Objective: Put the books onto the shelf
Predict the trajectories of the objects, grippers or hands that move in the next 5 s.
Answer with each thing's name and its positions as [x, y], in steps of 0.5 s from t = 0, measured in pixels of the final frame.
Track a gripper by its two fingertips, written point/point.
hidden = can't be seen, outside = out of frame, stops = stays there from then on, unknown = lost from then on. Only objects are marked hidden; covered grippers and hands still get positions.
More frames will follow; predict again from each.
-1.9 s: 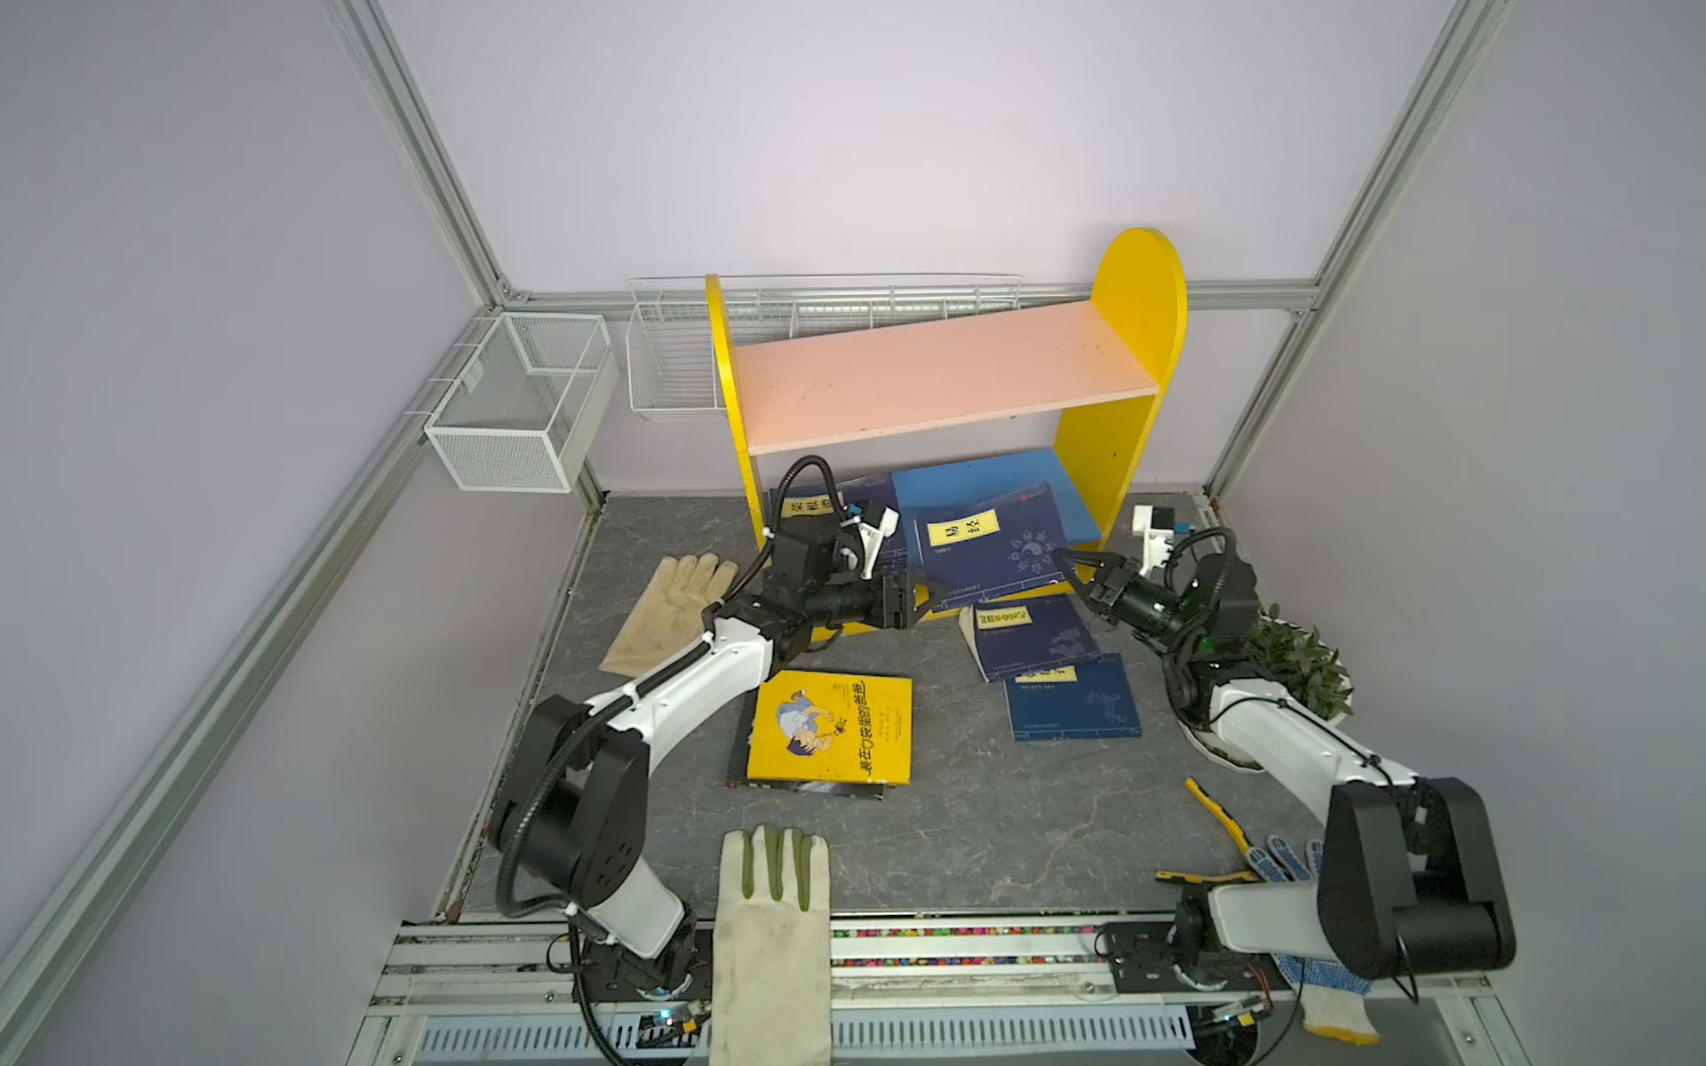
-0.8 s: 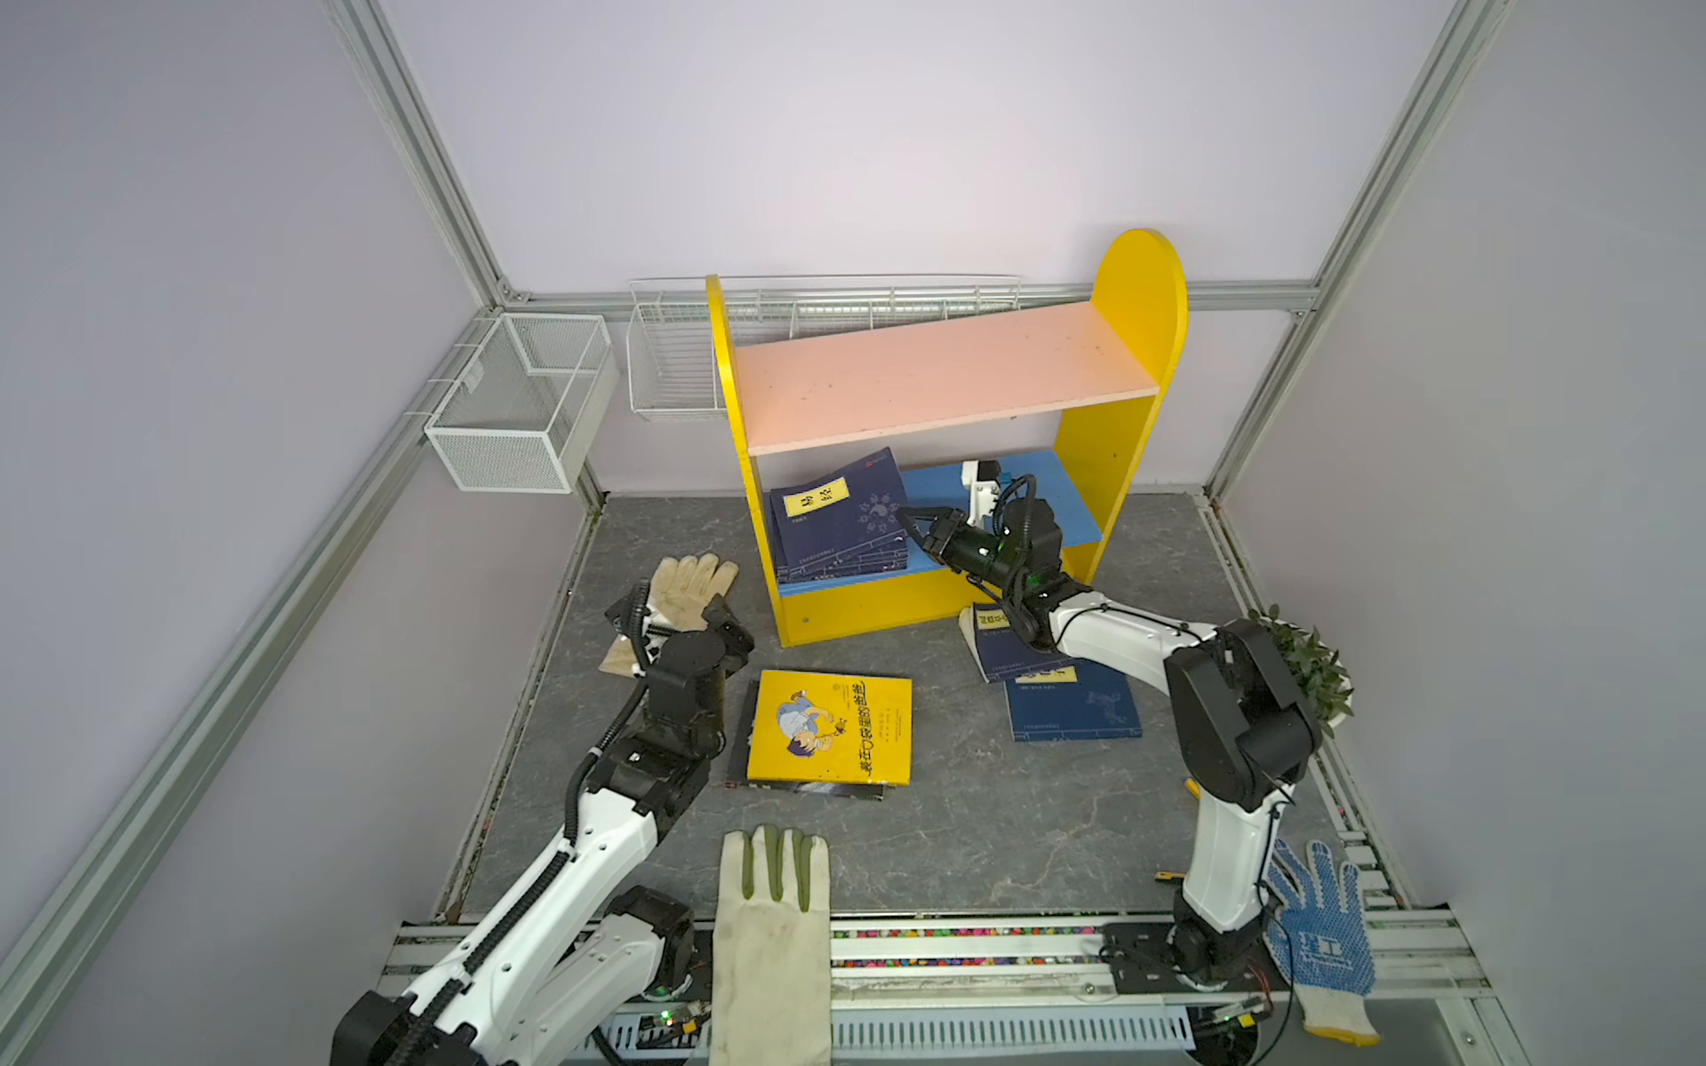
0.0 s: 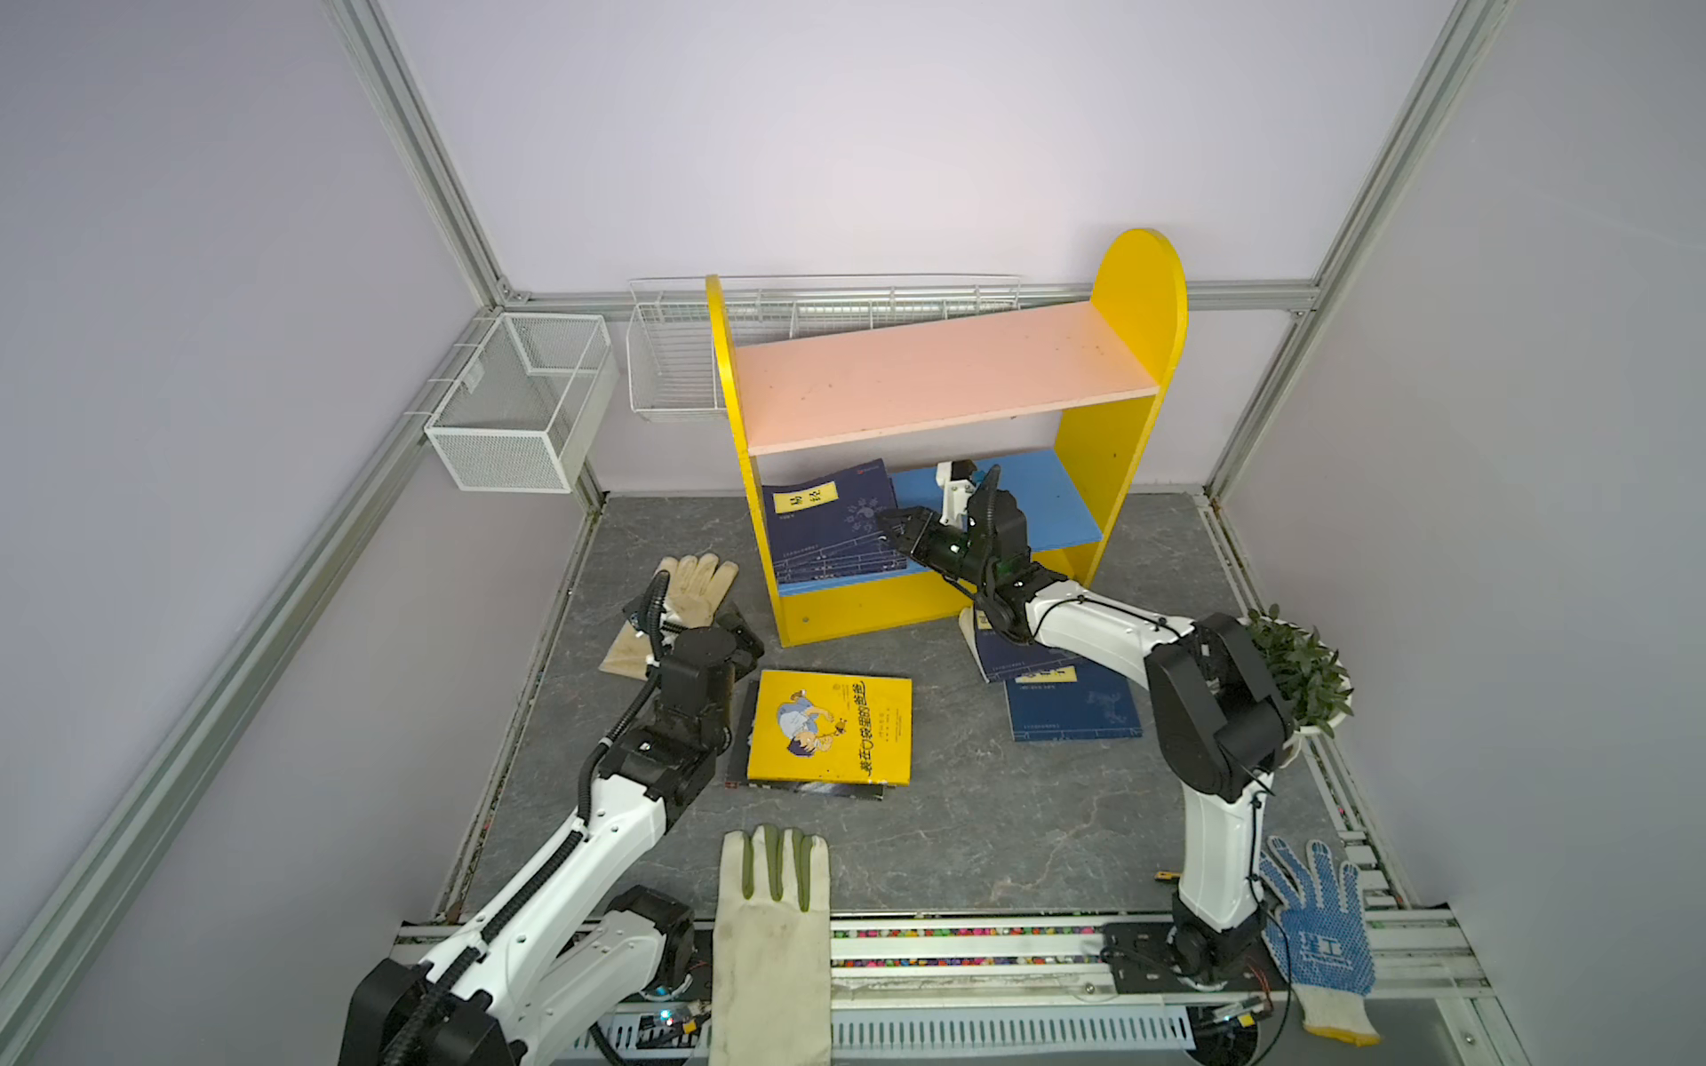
navy book with long label: [1032, 634] [1032, 634] [1032, 634] [1032, 634] [1031, 634] [1029, 634] [1032, 632] [1042, 626] [1014, 577] [941, 517] [856, 501]
robot's left gripper: [684, 641]/[731, 608] [688, 643]/[736, 611] [722, 637]/[772, 614] [867, 615]/[917, 626] [956, 622]/[996, 644] [969, 640]/[998, 657] [968, 648]/[995, 665] [938, 636]/[978, 653] [900, 606]/[948, 622] [787, 614]/[842, 609] [660, 663]/[708, 622]
robot's right gripper: [877, 515]/[884, 520] [873, 521]/[909, 527] [918, 544]/[958, 546] [1094, 629]/[1130, 657] [1087, 652]/[1111, 683] [1082, 630]/[1095, 656] [1079, 627]/[1086, 642] [1098, 614]/[1100, 617] [1110, 579]/[1114, 581] [1008, 503]/[1010, 505] [915, 487]/[918, 489]

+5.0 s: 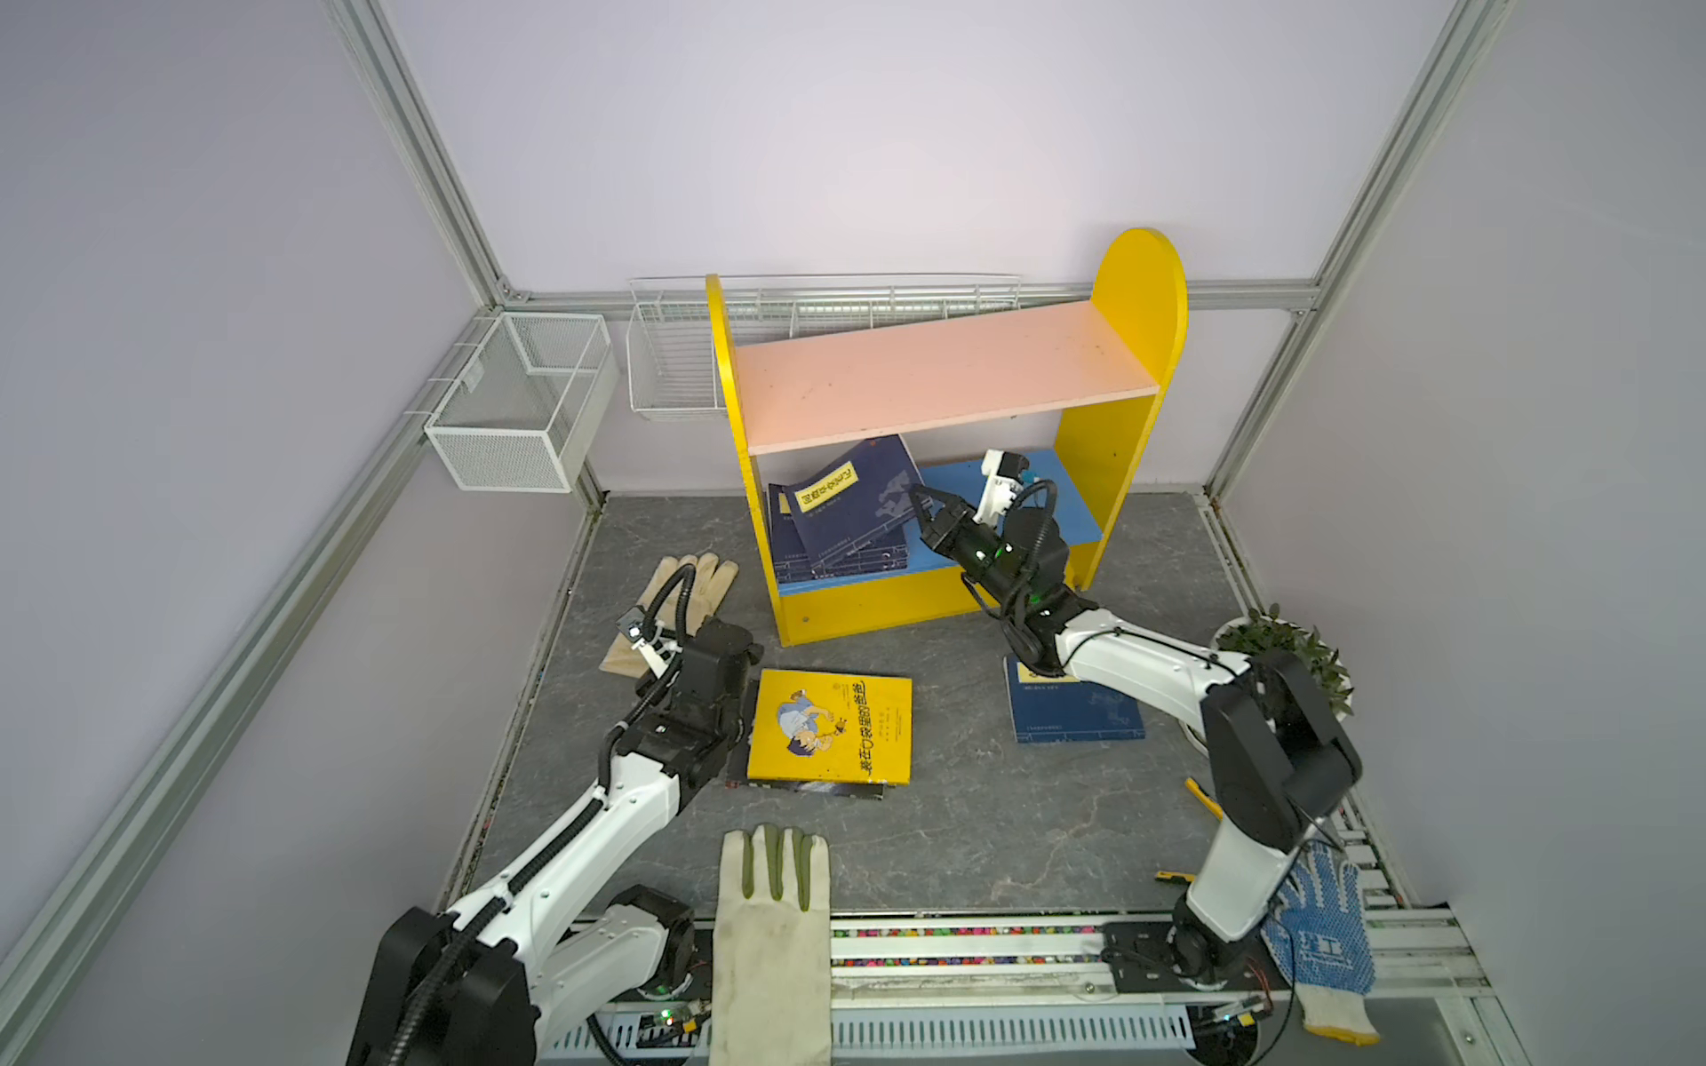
robot's left gripper: [660, 663]/[708, 623] [669, 670]/[716, 629] [676, 671]/[722, 631] [678, 670]/[724, 631] [684, 663]/[731, 625] [761, 633]/[817, 618] [945, 619]/[991, 646] [992, 646]/[1030, 677] stops
robot's right gripper: [915, 487]/[918, 489] [885, 489]/[888, 491] [863, 507]/[885, 522] [861, 506]/[898, 516] [876, 513]/[916, 522] [1000, 558]/[1041, 574] [1151, 702]/[1190, 745] [1136, 667]/[1166, 707] [1106, 676]/[1146, 707] [1114, 688]/[1158, 716] [1098, 726]/[1143, 752]

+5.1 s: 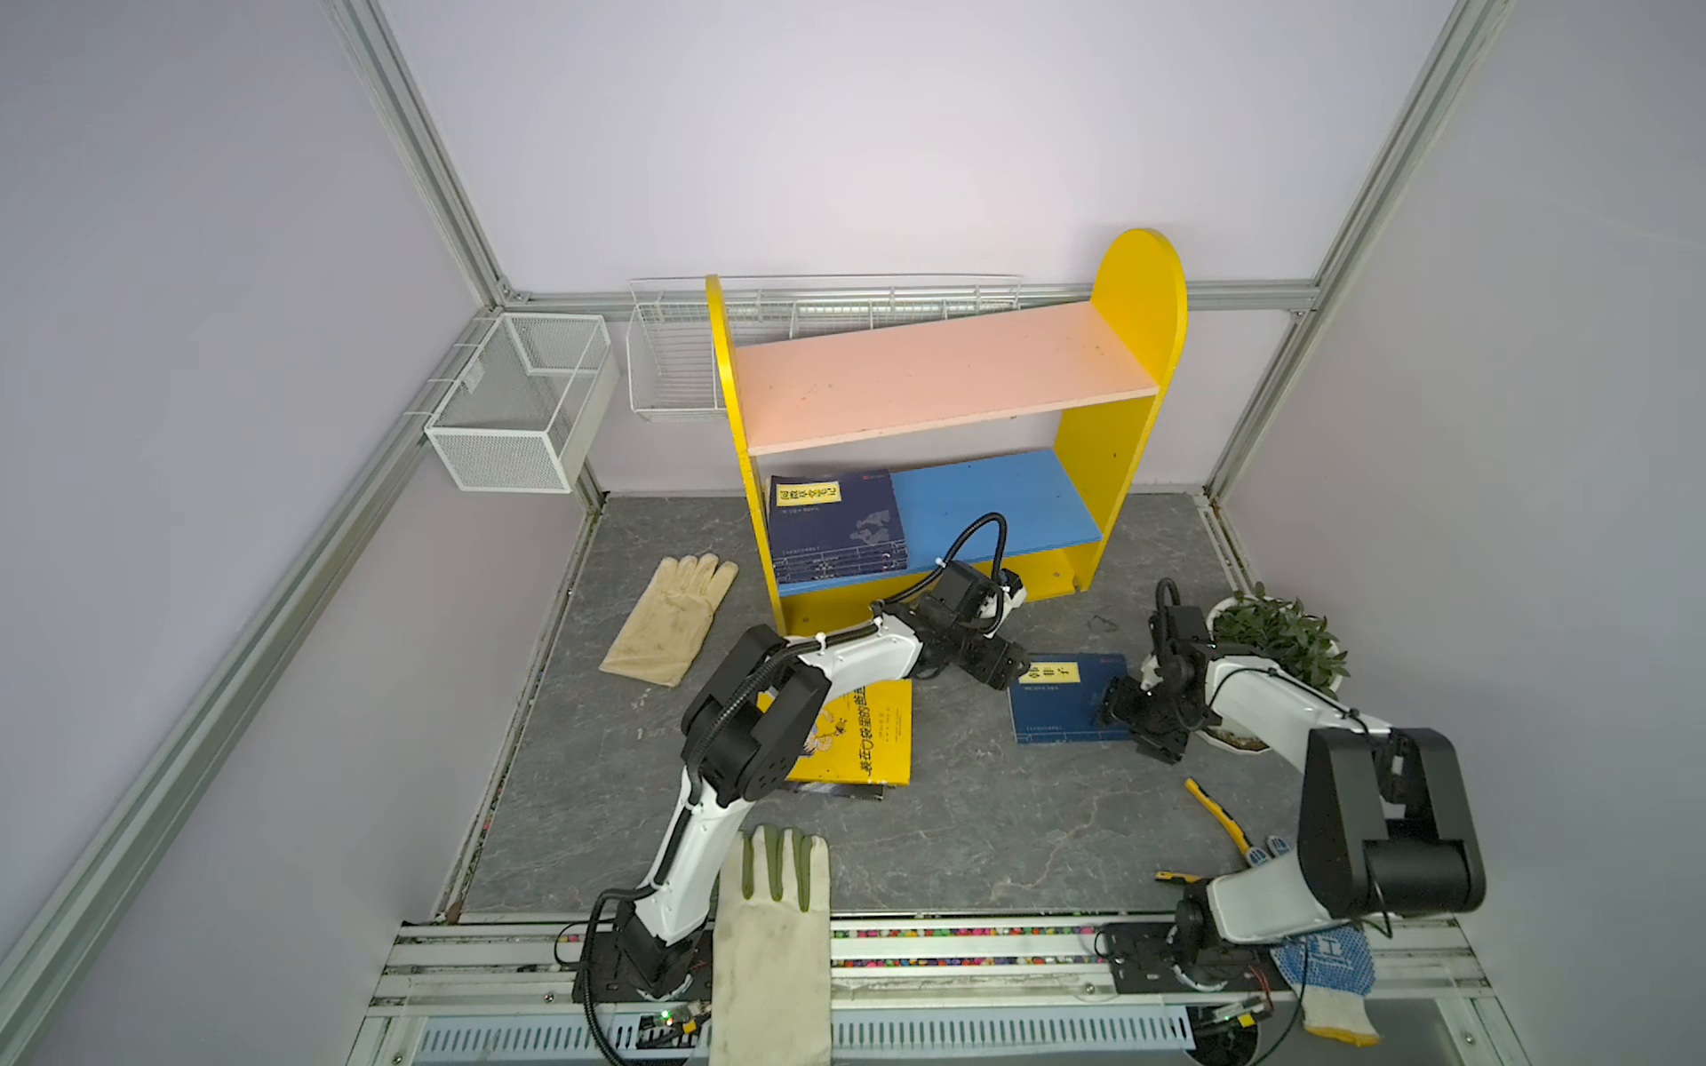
blue book with yellow label: [1072, 696] [1026, 666] [1005, 664] [997, 661] [997, 658] [992, 656] [1000, 656] [1023, 643] [1075, 578] [1062, 539] [1056, 522]
robot's left gripper: [991, 644]/[1029, 669] [963, 635]/[1004, 655] [969, 644]/[1004, 661] [971, 645]/[981, 650] [973, 647]/[977, 649] [973, 649]/[975, 651] [978, 651]/[981, 652] [970, 634]/[1004, 651] [972, 591]/[1015, 619] [982, 594]/[1025, 626] [1000, 569]/[1035, 594]
robot's right gripper: [1094, 724]/[1138, 749] [1049, 658]/[1084, 681] [1024, 646]/[1056, 669] [1019, 634]/[1044, 657] [1019, 624]/[1044, 645] [1023, 621]/[1034, 631] [1004, 635]/[1014, 642] [1037, 627]/[1040, 629] [1098, 555]/[1100, 558] [1075, 525]/[1077, 527] [1073, 511]/[1074, 512]

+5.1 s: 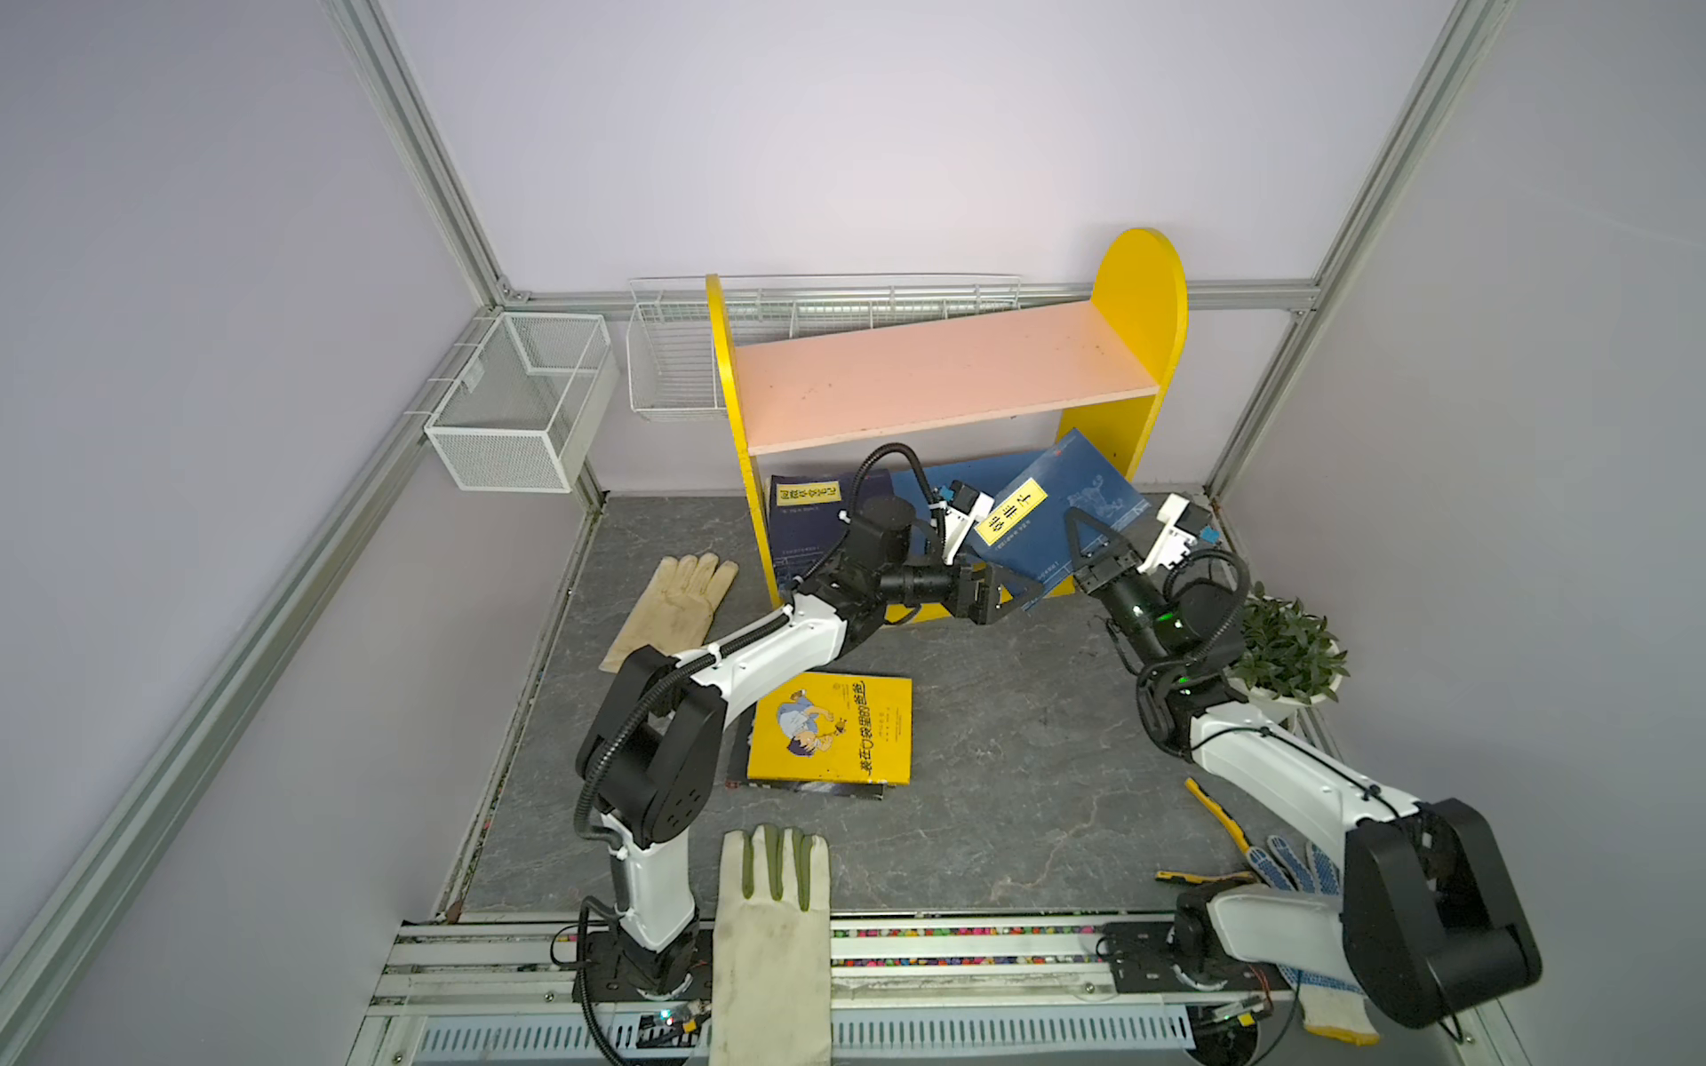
blue book with yellow label: [1056, 520] [1053, 517] [1037, 536] [1029, 546] [1019, 558] [1010, 565] [994, 541] [917, 498] [867, 497] [829, 498] [826, 498]
robot's left gripper: [1005, 566]/[1039, 590] [1019, 559]/[1032, 566] [1013, 572]/[1016, 573] [999, 579]/[1002, 581] [981, 596]/[984, 598] [954, 586]/[978, 600] [880, 606]/[925, 625] [743, 639]/[799, 627] [676, 674]/[728, 639] [687, 663]/[737, 629] [692, 659]/[741, 625]
robot's right gripper: [1070, 510]/[1072, 511] [1064, 511]/[1066, 512] [1038, 540]/[1048, 543] [1048, 549]/[1073, 556] [1071, 542]/[1081, 547] [1065, 546]/[1066, 547] [1047, 526]/[1049, 527] [977, 486]/[979, 487] [887, 481]/[889, 482] [879, 480]/[882, 481] [873, 484]/[876, 486]

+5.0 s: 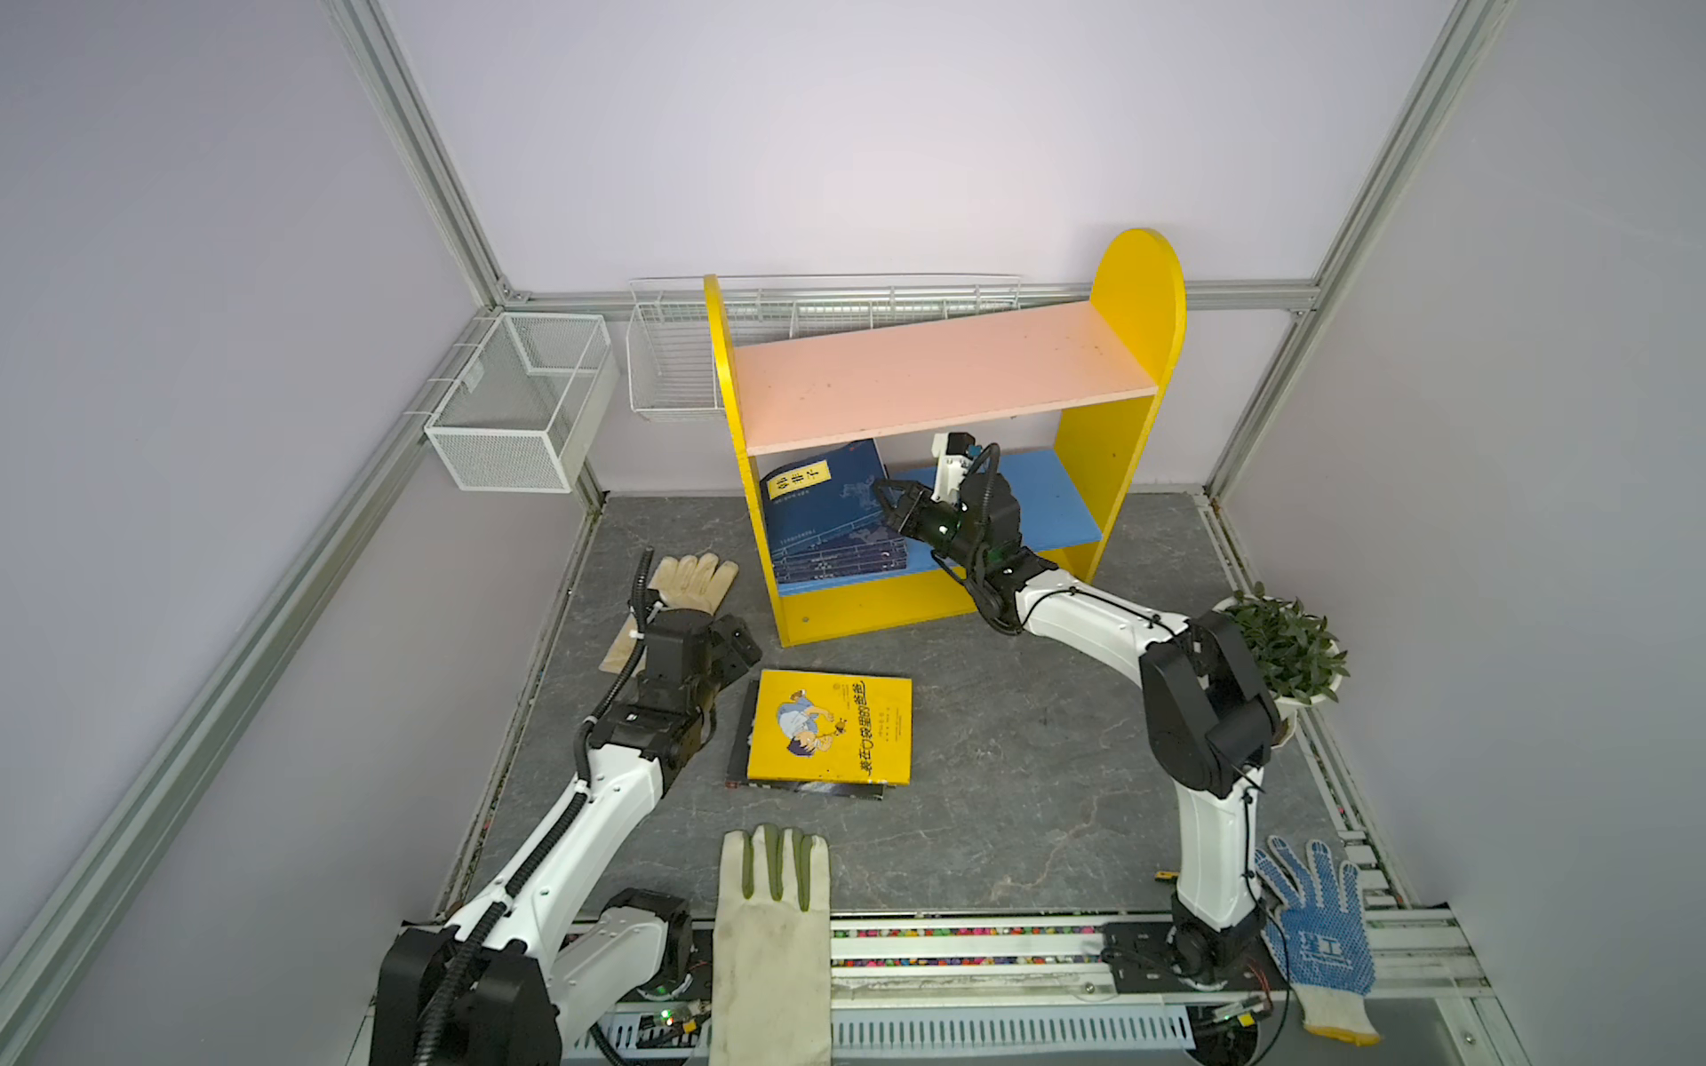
robot's left gripper: [692, 659]/[741, 625] [699, 659]/[747, 625] [702, 660]/[749, 626] [707, 659]/[754, 627] [716, 651]/[763, 620] [721, 653]/[767, 623] stops
robot's right gripper: [873, 484]/[876, 486] [862, 515]/[887, 517] [856, 523]/[903, 517] [859, 516]/[906, 508] [883, 520]/[931, 507] [896, 566]/[940, 539] [884, 572]/[921, 539] [881, 559]/[904, 535] [889, 553]/[902, 542] [879, 563]/[902, 541] [870, 570]/[902, 539]

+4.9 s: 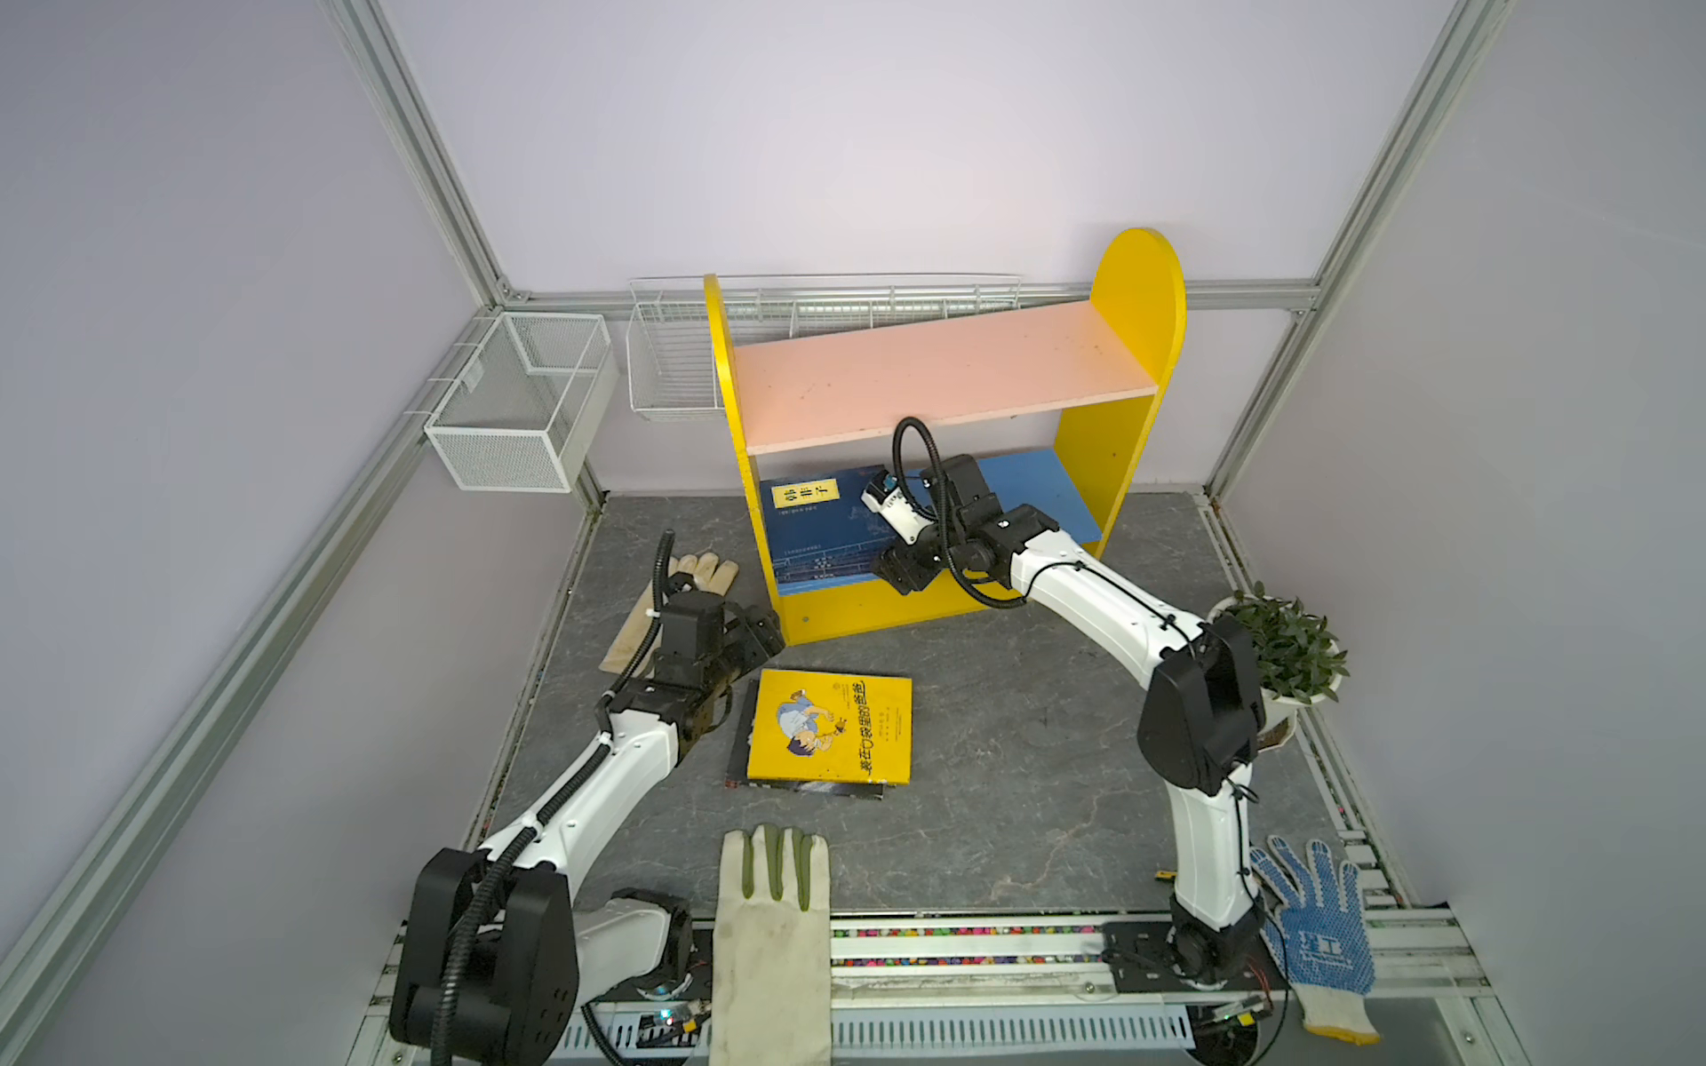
robot's right gripper: [872, 568]/[902, 539] [866, 571]/[902, 536] [871, 576]/[905, 543] [876, 553]/[900, 534] [865, 570]/[903, 540] [867, 569]/[907, 536] [871, 567]/[914, 532] [859, 560]/[897, 514] [845, 565]/[877, 514] stops

